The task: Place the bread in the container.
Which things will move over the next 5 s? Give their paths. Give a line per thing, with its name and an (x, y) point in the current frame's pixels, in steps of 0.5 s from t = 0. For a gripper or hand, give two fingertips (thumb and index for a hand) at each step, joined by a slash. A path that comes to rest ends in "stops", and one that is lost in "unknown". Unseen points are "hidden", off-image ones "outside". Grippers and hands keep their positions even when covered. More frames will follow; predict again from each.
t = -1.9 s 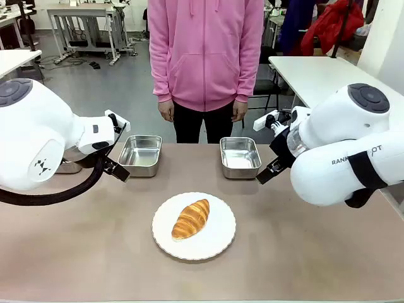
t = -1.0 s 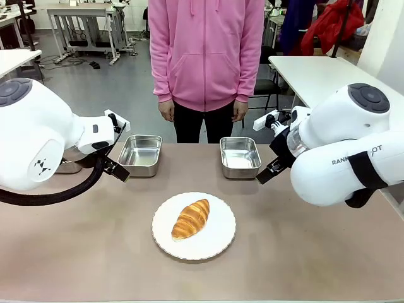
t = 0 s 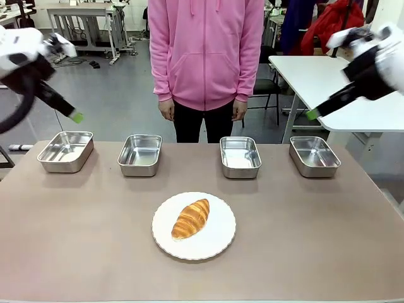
robot's left gripper: (85, 124)/(69, 110) (43, 119)/(39, 107) (41, 119)/(36, 107) (35, 115)/(31, 104) (20, 91)/(17, 83) (21, 84)/(19, 78) (20, 87)/(18, 81) stops
robot's right gripper: (326, 106)/(305, 117) (364, 105)/(347, 117) (365, 107)/(349, 118) (369, 104)/(352, 116) (378, 91)/(362, 101) (376, 88)/(361, 96) stops

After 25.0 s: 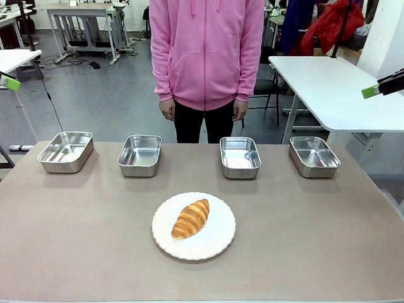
hand on the left: (172, 117)/(172, 121) (173, 117)/(173, 121) (173, 117)/(173, 121) (173, 117)/(173, 121) (173, 117)/(173, 121) (173, 117)/(173, 121) (173, 117)/(173, 122) (174, 117)/(174, 121) (182, 117)/(181, 121) (188, 117)/(188, 121) (183, 117)/(184, 121)
hand on the right: (235, 116)/(233, 121) (235, 116)/(233, 121) (235, 116)/(233, 121) (235, 116)/(233, 121) (235, 116)/(233, 121) (235, 116)/(233, 121) (235, 116)/(234, 121) (236, 121)/(242, 129) (235, 128)/(239, 135) (233, 130)/(236, 137) (232, 130)/(236, 137)
robot's right gripper: (378, 86)/(363, 94) (378, 86)/(363, 94) (378, 86)/(363, 94) (378, 86)/(363, 94) (378, 86)/(363, 94) (378, 86)/(363, 94) (378, 86)/(363, 94) (378, 86)/(363, 94) (378, 86)/(363, 94) (377, 85)/(362, 93) (337, 76)/(318, 82)

